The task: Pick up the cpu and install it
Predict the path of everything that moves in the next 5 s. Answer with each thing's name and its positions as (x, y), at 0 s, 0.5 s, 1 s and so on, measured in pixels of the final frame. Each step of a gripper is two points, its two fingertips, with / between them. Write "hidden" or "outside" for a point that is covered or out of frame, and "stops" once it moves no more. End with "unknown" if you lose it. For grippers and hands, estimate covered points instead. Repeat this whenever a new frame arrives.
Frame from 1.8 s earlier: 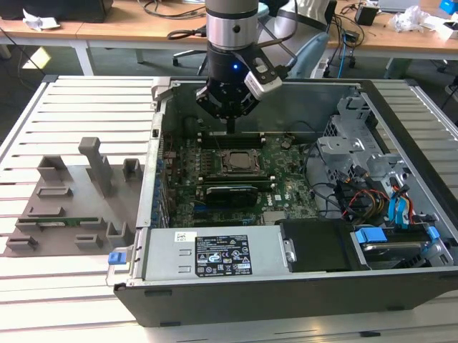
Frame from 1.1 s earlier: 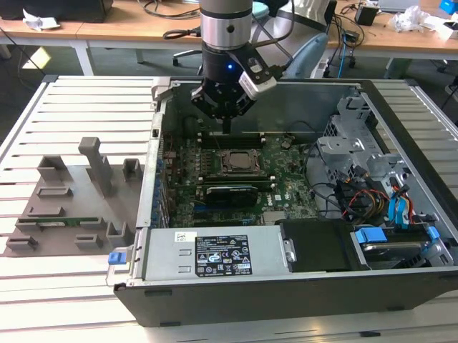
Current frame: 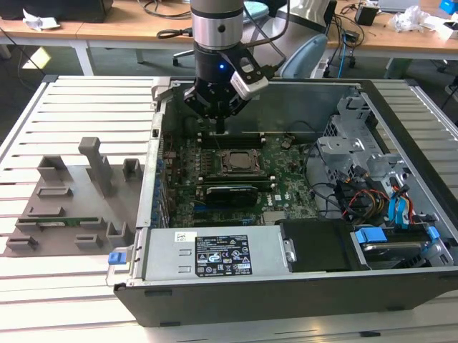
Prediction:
gripper: (220, 133)/(220, 133) (218, 133)/(218, 133) (216, 133)/(215, 133) (212, 133)/(212, 133) (209, 132)/(209, 132) (206, 130)/(206, 130) (205, 132)/(205, 132) (211, 132)/(211, 132) (213, 132)/(213, 132) (216, 133)/(216, 133) (219, 133)/(218, 133)

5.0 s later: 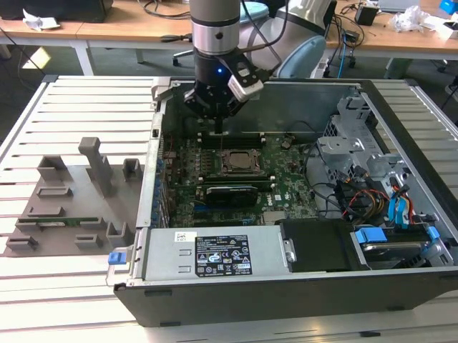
metal CPU socket lever: (222, 139) (227, 140) (232, 142) (236, 144) stops
gripper: (219, 133)/(218, 133) (220, 133)/(220, 133) (223, 133)/(222, 133) (223, 133)/(223, 133) (223, 133)/(223, 133) (223, 133)/(223, 133) (223, 131)/(223, 131) (225, 133)/(225, 133) (226, 137)/(226, 137) (228, 142)/(228, 142) (228, 143)/(228, 143)

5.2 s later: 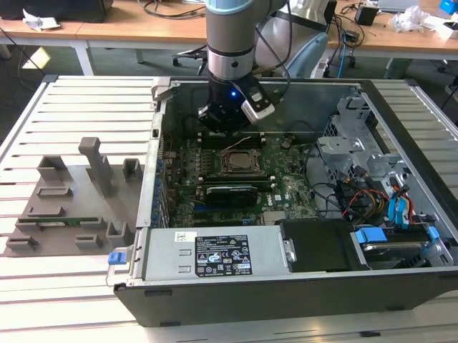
gripper: (228, 144)/(228, 144) (229, 145)/(228, 145) (229, 145)/(229, 145) (231, 146)/(231, 146) (235, 147)/(235, 147) (238, 148)/(238, 148) (241, 149)/(241, 149) (242, 150)/(242, 150) stops

